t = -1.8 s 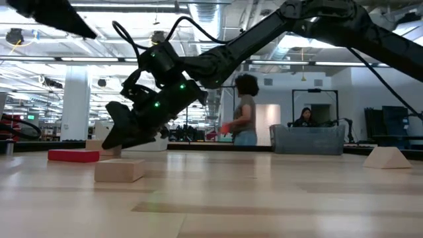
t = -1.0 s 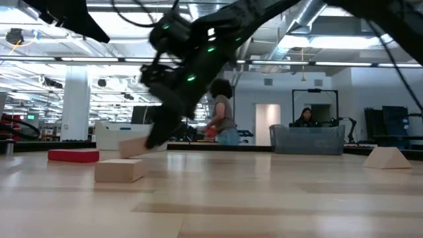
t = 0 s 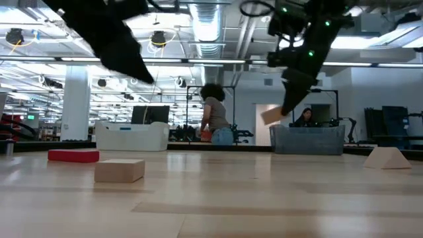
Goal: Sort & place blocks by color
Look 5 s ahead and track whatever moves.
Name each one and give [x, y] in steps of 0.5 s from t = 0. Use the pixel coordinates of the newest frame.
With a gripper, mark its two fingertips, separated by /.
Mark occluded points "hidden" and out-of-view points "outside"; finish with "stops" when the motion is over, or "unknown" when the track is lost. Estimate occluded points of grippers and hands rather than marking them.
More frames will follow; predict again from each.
wooden rectangular block: [275, 115] [299, 136] [309, 146] stops
red flat block: [73, 155] [73, 155] [73, 155] [73, 155] [73, 155] [73, 155] [71, 155] [97, 154] [149, 123] [164, 74] [158, 50]
robot's left gripper: [147, 74]/[152, 81] [165, 105]/[169, 113] [166, 107]/[170, 116] [145, 92]/[148, 101] [131, 50]/[136, 53] [124, 47]/[129, 52] [119, 51]/[124, 55] [114, 57]/[119, 61] [111, 68]/[113, 70] [147, 52]/[144, 49] [148, 61]/[139, 56]
robot's right gripper: [282, 114]/[284, 113] [312, 129]/[316, 126] [309, 146]/[318, 143] [268, 106]/[277, 108] [178, 73]/[187, 84] [91, 122]/[112, 126] [70, 165]/[94, 164] [111, 162]/[116, 163] [168, 128]/[171, 130] [182, 72]/[185, 76] [176, 55]/[178, 59]

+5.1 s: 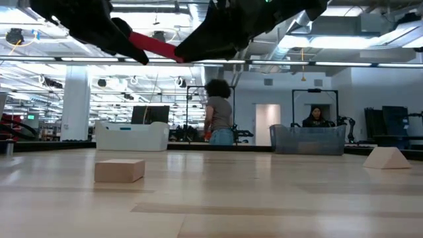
red flat block: [157, 47] [158, 49] [159, 51] [64, 93] hidden hidden hidden hidden hidden hidden hidden
wooden rectangular block: [120, 171] [120, 171] [120, 171] [120, 171] [120, 171] [120, 171] [120, 171] [120, 171] [85, 157] [32, 171] [32, 171]
robot's left gripper: [148, 60]/[141, 56] [152, 50]/[145, 47] [148, 52]/[145, 51] [61, 87]/[52, 84] outside outside outside [122, 60]/[102, 58] [155, 63]/[142, 67] [156, 76]/[147, 81] [155, 77]/[147, 83]
robot's right gripper: [177, 55]/[178, 58] [177, 57]/[179, 60] [180, 63]/[183, 67] [187, 81]/[195, 88] [185, 80]/[192, 87] [187, 83]/[194, 89] [222, 114]/[226, 116] [175, 93]/[179, 108] [106, 174]/[124, 173] [97, 151]/[113, 154] [65, 96]/[85, 102]

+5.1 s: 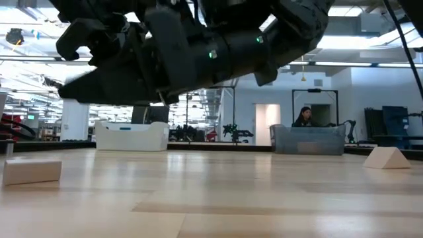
wooden rectangular block: [32, 171] [32, 171] [33, 170] [64, 167] [194, 153] [276, 122] [304, 122] [314, 141] stops
robot's left gripper: [155, 76]/[148, 82] [157, 61]/[159, 69] [138, 57]/[143, 62] [136, 49]/[143, 55] [134, 32]/[142, 34] [164, 57]/[171, 59] [179, 58]/[185, 59] [174, 65]/[180, 67] [174, 65]/[179, 67] [173, 67]/[179, 69] [204, 64]/[208, 63]
robot's right gripper: [65, 90]/[83, 98] [33, 82]/[59, 96] [17, 193]/[47, 182] [74, 178]/[81, 175] [197, 157]/[197, 155] [274, 121]/[276, 119] [298, 121]/[305, 119] [310, 141]/[321, 138] [298, 115]/[309, 115] [383, 118]/[367, 125] [404, 162]/[376, 155]

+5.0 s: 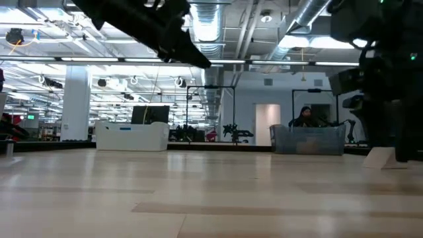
wooden triangular block: [387, 159] [374, 152] [318, 120] [303, 111] [305, 142] [305, 147] stops
robot's left gripper: [204, 64]/[208, 63] [206, 68]/[210, 67] [202, 57]/[206, 55] [211, 27]/[214, 19] [208, 32]/[211, 24] [202, 40]/[206, 33] [191, 24]/[191, 18] [145, 11]/[145, 10] [133, 35]/[133, 35] [121, 44]/[121, 44] [112, 51]/[112, 51]
robot's right gripper: [404, 162]/[376, 155] [395, 168]/[374, 162] [308, 114]/[306, 114] [298, 110]/[304, 109] [299, 137]/[307, 136] [272, 107]/[280, 111] [254, 35]/[253, 46] outside [327, 9]/[326, 9] [336, 27]/[336, 27] [344, 36]/[344, 36]

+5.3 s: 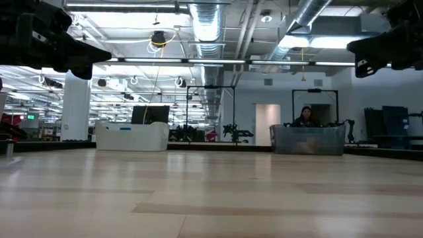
robot's left gripper: [109, 56]/[109, 56] [109, 56]/[109, 56] [112, 66]/[112, 66] stops
robot's right gripper: [350, 46]/[349, 46] [346, 46]/[346, 46] [346, 51]/[344, 52] stops

